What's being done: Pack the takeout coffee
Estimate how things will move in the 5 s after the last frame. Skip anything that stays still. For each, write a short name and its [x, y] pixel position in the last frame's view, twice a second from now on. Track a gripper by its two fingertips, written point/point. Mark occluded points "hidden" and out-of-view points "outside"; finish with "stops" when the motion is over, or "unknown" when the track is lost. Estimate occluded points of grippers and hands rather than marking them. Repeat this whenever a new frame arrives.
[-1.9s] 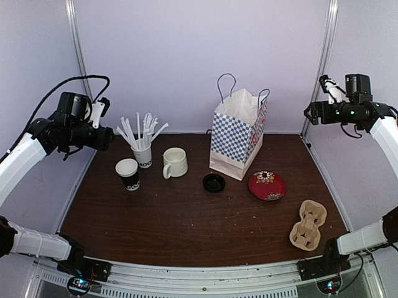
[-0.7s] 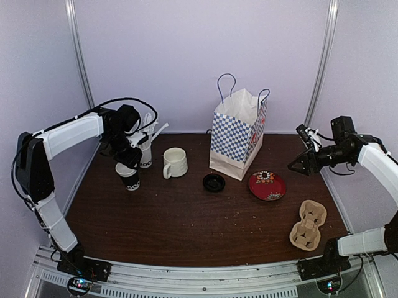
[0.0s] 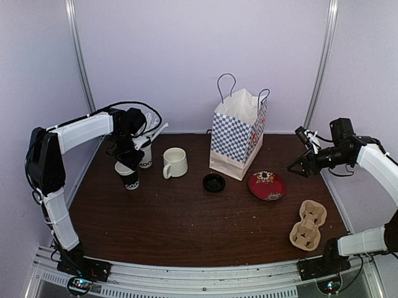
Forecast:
black paper coffee cup: [128, 173] [127, 173] [142, 170] [191, 188] [201, 209] [199, 214] [200, 218] stops
robot's left gripper: [133, 169]/[135, 169] [132, 170]/[133, 170] [145, 167]/[145, 167] [195, 189]/[195, 189] [205, 211]/[205, 211] [203, 216]/[203, 216] [201, 209]/[203, 219] [165, 139]/[177, 154] [147, 126]/[162, 136] [144, 121]/[159, 130] [145, 121]/[160, 131]
robot's right gripper: [288, 168]/[295, 162] [287, 169]/[294, 162] [287, 169]/[294, 163] [287, 170]/[293, 164] [287, 170]/[293, 164] [286, 170]/[293, 164] [286, 171]/[293, 165] [256, 179]/[259, 166] [225, 186]/[224, 175] [213, 193]/[213, 184] [215, 193]/[215, 186]

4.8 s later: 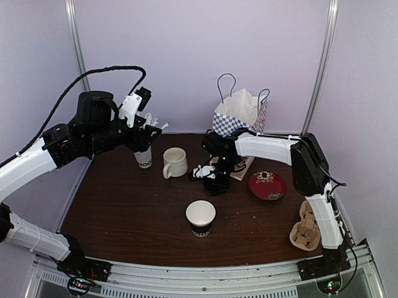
black plastic lid: [214, 183] [214, 183] [214, 182] [214, 182] [214, 181] [214, 181] [214, 181] [214, 181] [210, 165] [202, 144] [197, 137]
robot's left gripper: [144, 121]/[160, 131] [146, 122]/[161, 132] [147, 123]/[162, 134] [145, 127]/[162, 138] [147, 127]/[164, 140] [148, 127]/[165, 140] [150, 127]/[166, 141] [150, 127]/[166, 141] [150, 127]/[166, 141] [158, 136]/[173, 155] [184, 136]/[199, 170]
robot's right gripper: [215, 195]/[215, 186] [215, 192]/[215, 185] [216, 193]/[217, 186] [213, 185]/[214, 182] [212, 163]/[215, 153] [218, 188]/[220, 180] [217, 189]/[218, 182] [217, 193]/[217, 187] [213, 188]/[214, 186] [204, 148]/[204, 147] [197, 130]/[196, 131]

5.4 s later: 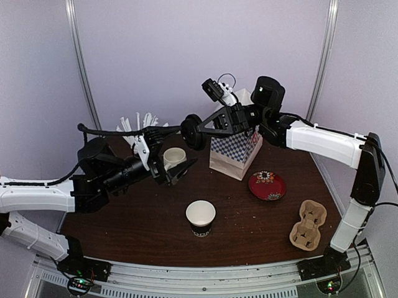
black plastic lid: [193, 132] [197, 133] [198, 135] [197, 136] [199, 145] [201, 164] [203, 184] [203, 202] [200, 209] stops
robot's left gripper: [180, 127]/[196, 158] [185, 126]/[203, 156] [183, 123]/[203, 153] [186, 124]/[203, 150] [189, 129]/[204, 153] [195, 141]/[204, 163] [200, 176]/[206, 195] [200, 192]/[203, 212] [198, 196]/[201, 215] [198, 199]/[201, 219] [199, 202]/[202, 221]
robot's right gripper: [199, 130]/[197, 130] [202, 131]/[200, 132] [204, 134]/[202, 135] [204, 136]/[202, 137] [209, 132]/[201, 136] [241, 135]/[251, 124] [266, 178]/[274, 164] [263, 179]/[271, 165] [262, 181]/[269, 167] stops

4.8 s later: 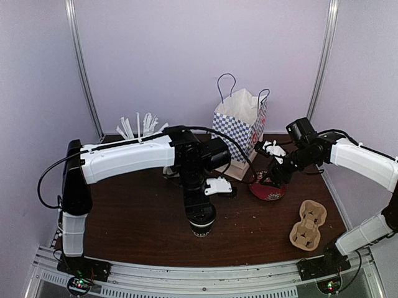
robot's left gripper: [199, 202]/[202, 221] [199, 201]/[202, 221] [200, 200]/[203, 221] [199, 193]/[202, 217] [183, 165]/[197, 180] [186, 191]/[202, 198] [185, 201]/[198, 206] [187, 203]/[198, 207] [189, 205]/[199, 208] stops
robot's right gripper: [260, 182]/[267, 169] [260, 183]/[267, 170] [259, 184]/[266, 171] [258, 185]/[265, 172] [237, 186]/[242, 180] [220, 210]/[227, 208] [213, 213]/[218, 213] [212, 214]/[217, 214] [213, 216]/[218, 215] [213, 215]/[218, 213] [215, 216]/[224, 205]

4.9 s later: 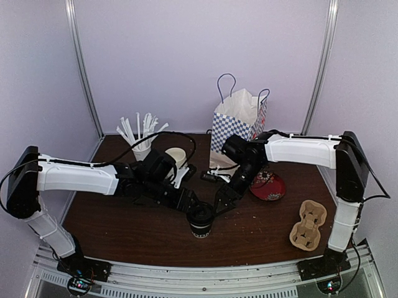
black paper coffee cup: [200, 220] [200, 220] [201, 219] [201, 219] [200, 219] [199, 217] [199, 215] [199, 215] [200, 214] [200, 214] [195, 212]
black plastic lid: [201, 213] [201, 213] [201, 213] [201, 212] [200, 212] [198, 210] [199, 208] [200, 207] [200, 206] [200, 206] [194, 205]
robot's left gripper: [190, 206]/[200, 209] [190, 206]/[200, 209] [191, 206]/[201, 208] [192, 207]/[202, 208] [191, 207]/[201, 208] [189, 205]/[201, 207] [181, 194]/[197, 201] [180, 197]/[194, 201] [185, 199]/[197, 202] [186, 200]/[197, 202] [181, 200]/[192, 202]
robot's right gripper: [214, 216]/[223, 206] [208, 221]/[216, 204] [203, 224]/[211, 208] [201, 224]/[208, 210] [200, 223]/[209, 210] [202, 222]/[211, 206] [210, 202]/[218, 187] [216, 208]/[222, 204] [212, 210]/[217, 208] [212, 210]/[219, 208] [210, 196]/[218, 194]

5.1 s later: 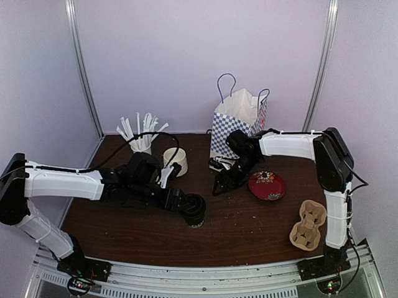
robot's left gripper: [178, 202]/[190, 204] [180, 200]/[192, 202] [183, 199]/[194, 201] [183, 199]/[195, 201] [180, 192]/[196, 197] [180, 164]/[194, 174] [184, 190]/[190, 212] [183, 184]/[190, 205] [184, 188]/[191, 206] stops
robot's right gripper: [213, 195]/[222, 193] [215, 198]/[222, 198] [206, 207]/[212, 210] [205, 209]/[210, 212] [202, 202]/[208, 205] [218, 178]/[222, 175] [263, 183]/[265, 167] [262, 189]/[262, 173] [261, 190]/[261, 174] stops

